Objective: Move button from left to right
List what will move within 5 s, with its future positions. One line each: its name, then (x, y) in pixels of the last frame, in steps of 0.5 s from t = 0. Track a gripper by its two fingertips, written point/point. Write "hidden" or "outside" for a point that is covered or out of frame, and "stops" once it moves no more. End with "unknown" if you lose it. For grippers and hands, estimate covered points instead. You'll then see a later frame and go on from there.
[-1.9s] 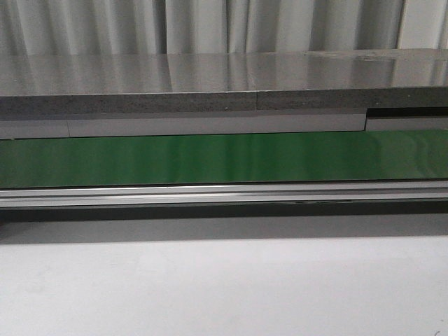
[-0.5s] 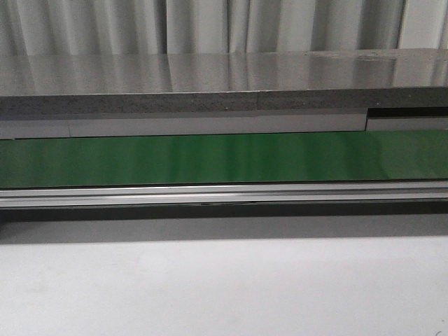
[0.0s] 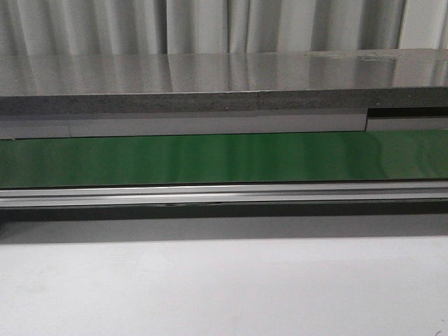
yellow-capped black push button: hidden hidden hidden hidden (5, 151) (31, 152) (64, 152) (96, 151) (126, 151) (157, 150) (190, 149)
robot's left gripper: outside outside outside/(1, 155) outside/(14, 154) outside/(19, 100) outside/(25, 50) outside outside outside outside outside

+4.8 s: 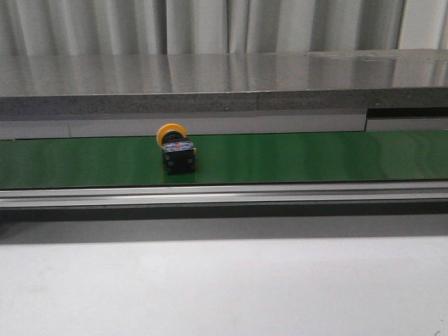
yellow-capped black push button: (176, 149) (209, 148) (242, 148) (273, 147) (305, 146) (337, 146) (363, 145) (386, 144) hidden hidden hidden
robot's right gripper: outside outside outside outside outside (435, 85)/outside (381, 100)/(431, 98) (370, 156)/(415, 151) (380, 157)/(406, 154) (414, 107)/(440, 102) outside

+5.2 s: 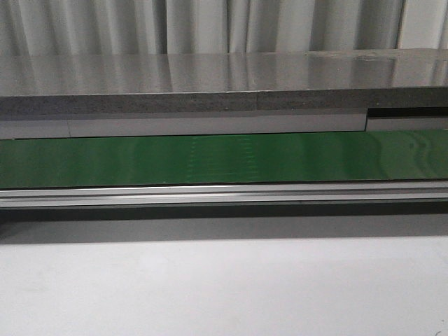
robot's right gripper: outside outside outside outside outside outside outside outside (446, 25)/outside outside outside

